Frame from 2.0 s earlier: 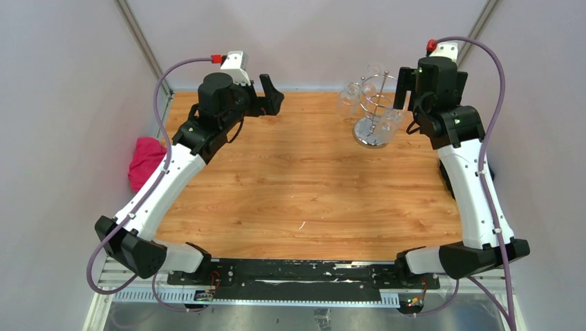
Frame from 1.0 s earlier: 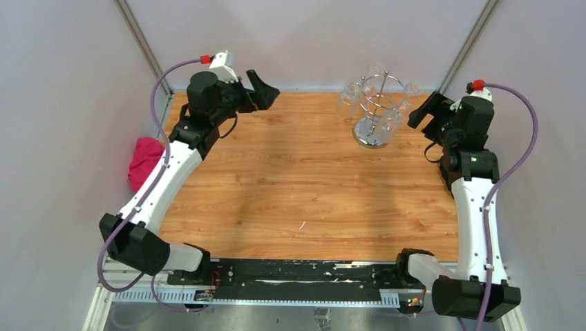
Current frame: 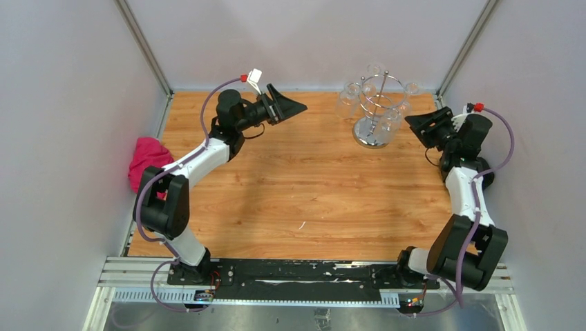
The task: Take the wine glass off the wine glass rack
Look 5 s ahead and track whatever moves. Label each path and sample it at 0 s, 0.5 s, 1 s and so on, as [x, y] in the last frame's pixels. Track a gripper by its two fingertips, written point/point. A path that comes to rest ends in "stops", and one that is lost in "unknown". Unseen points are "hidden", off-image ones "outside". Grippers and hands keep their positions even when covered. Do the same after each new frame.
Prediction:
robot's right gripper: [407, 117]/[412, 126] [404, 114]/[406, 121] [402, 114]/[403, 120] [399, 108]/[400, 112] [395, 111]/[395, 113] [394, 112]/[395, 114] [393, 116]/[393, 120] [393, 118]/[394, 122] stops

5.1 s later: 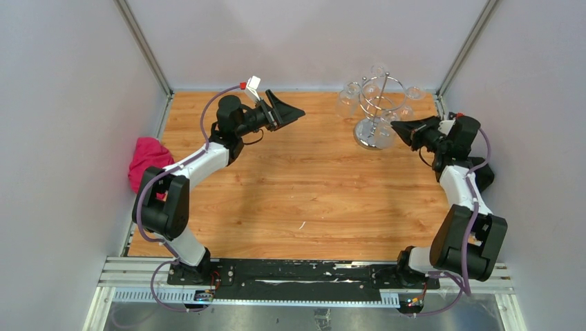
clear wine glass: [385, 132] [382, 131] [382, 131] [382, 135] [374, 132] [353, 118] [339, 102] [319, 98] [313, 100] [306, 98] [298, 96]
robot's left gripper: [297, 118]/[304, 112] [297, 118]/[304, 112] [297, 118]/[304, 112] [297, 118]/[304, 112] [297, 118]/[304, 112] [303, 111]/[304, 109] [306, 112]/[301, 112] [306, 112]/[301, 112] [307, 110]/[302, 109] [304, 103]/[300, 104] [296, 100]/[294, 101]
robot's right gripper: [391, 123]/[391, 124] [392, 121]/[392, 122] [393, 120]/[392, 121] [391, 126]/[391, 127] [390, 128]/[390, 129] [363, 111]/[363, 112] [350, 92]/[349, 93] [332, 92]/[331, 93] [325, 95]/[324, 95] stops

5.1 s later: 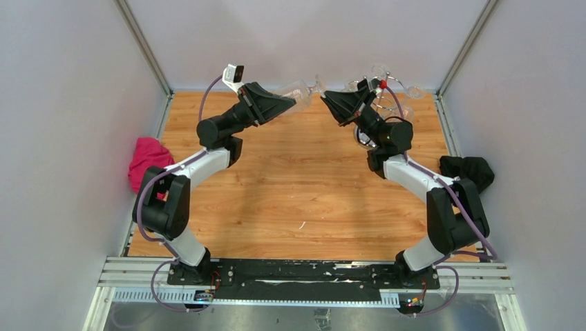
clear wine glass: [297, 96] [291, 98] [282, 98] [258, 85] hidden [238, 98] [236, 111] [221, 126] [219, 137] stops
robot's left gripper: [296, 100]/[294, 101] [291, 104]/[289, 105] [281, 101]/[280, 102] [262, 85]/[264, 84] [241, 89]/[245, 89] [244, 94]/[248, 94] [239, 112]/[242, 112] [225, 126]/[229, 126] [224, 136]/[227, 136] [225, 141]/[229, 141] [225, 142]/[228, 142]
robot's right gripper: [322, 94]/[321, 95] [320, 97]/[312, 103] [319, 102]/[307, 113] [331, 101]/[325, 110] [339, 114]/[352, 115] [340, 122]/[356, 124] stops

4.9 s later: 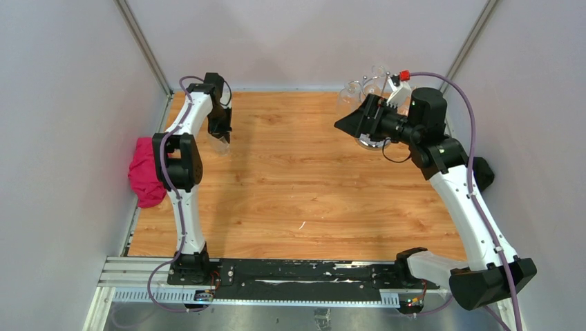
robot's left gripper: [225, 142]/[229, 142] [219, 146]/[229, 145] [213, 132]/[225, 132] [231, 78]/[246, 77] [290, 81]/[296, 88] [296, 88]/[303, 91] [299, 90]/[306, 91] [324, 87]/[331, 83] [342, 88]/[349, 83] stops
robot's right gripper: [336, 123]/[352, 126] [335, 124]/[351, 127] [335, 126]/[351, 129] [339, 124]/[355, 128] [384, 105]/[399, 116] [407, 103]/[415, 118] [411, 101]/[416, 117] [410, 101]/[415, 116] [413, 95]/[417, 109] stops

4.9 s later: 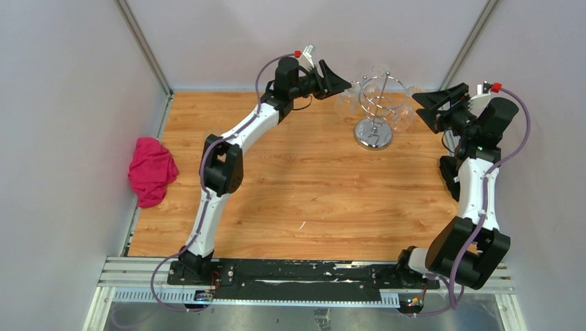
clear wine glass: [347, 101] [346, 99] [346, 99] [346, 98] [346, 96] [345, 93] [346, 94] [348, 96] [348, 96] [343, 94] [334, 94]
robot's left gripper: [344, 90]/[351, 85] [346, 89]/[352, 84] [349, 91]/[354, 88] [348, 89]/[354, 85] [350, 86]/[353, 83] [351, 85]/[352, 84] [349, 85]/[350, 84] [347, 86]/[348, 84] [345, 85]/[346, 84] [340, 82]/[341, 80] [321, 85]/[321, 83]

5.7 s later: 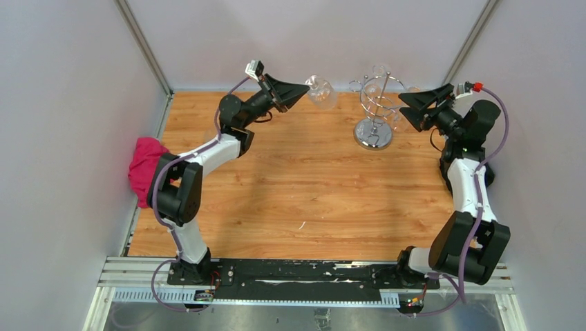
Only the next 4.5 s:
clear wine glass: [321, 93] [318, 99] [311, 111] [311, 112] [310, 112] [312, 110] [315, 111] [317, 113] [319, 119] [319, 120]
robot's left gripper: [308, 87]/[308, 85] [301, 97]/[299, 96] [293, 110]/[291, 110] [291, 112]/[290, 112] [291, 110]/[290, 110] [289, 107]/[288, 106] [293, 108]/[292, 107] [294, 109]/[291, 108] [279, 102]/[275, 101] [249, 79]/[253, 76]
robot's right gripper: [400, 95]/[400, 108] [381, 97]/[382, 108] [351, 99]/[346, 103] [337, 109]/[328, 111] [321, 113]/[313, 114] [320, 111]/[315, 110] [319, 110]/[316, 110] [319, 111]/[316, 111] [319, 118]/[318, 118] [314, 118]/[315, 117]

